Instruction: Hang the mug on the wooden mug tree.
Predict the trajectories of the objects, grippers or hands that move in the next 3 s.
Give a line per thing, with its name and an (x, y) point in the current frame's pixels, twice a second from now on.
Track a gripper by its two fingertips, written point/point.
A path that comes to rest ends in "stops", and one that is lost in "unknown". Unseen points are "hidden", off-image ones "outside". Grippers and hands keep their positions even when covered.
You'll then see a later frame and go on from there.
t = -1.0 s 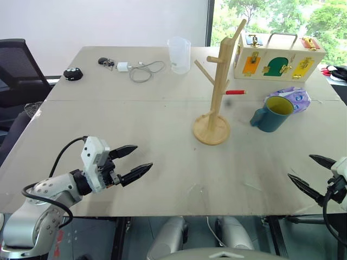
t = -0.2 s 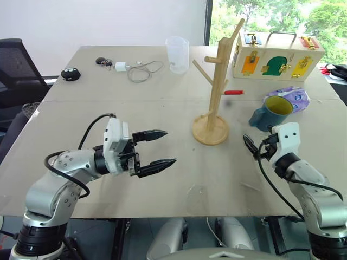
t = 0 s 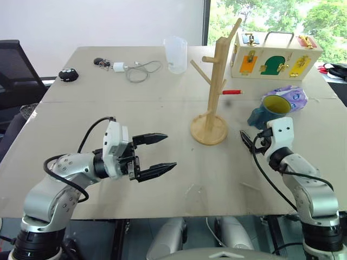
teal mug with yellow interior: (270, 113) (268, 110) (268, 110) (269, 108) (276, 89) (252, 81) (237, 102)
left gripper: (168, 136)/(177, 163) (158, 136)/(168, 166) (153, 136)/(165, 166) (149, 121)/(166, 149) (138, 126)/(147, 159) (137, 129)/(149, 159) (132, 127)/(148, 153)
right gripper: (240, 130)/(265, 123) (235, 122)/(260, 117) (234, 117)/(258, 112) (247, 116)/(266, 110) (250, 112)/(269, 101) (230, 106)/(247, 97) (220, 121)/(234, 103)

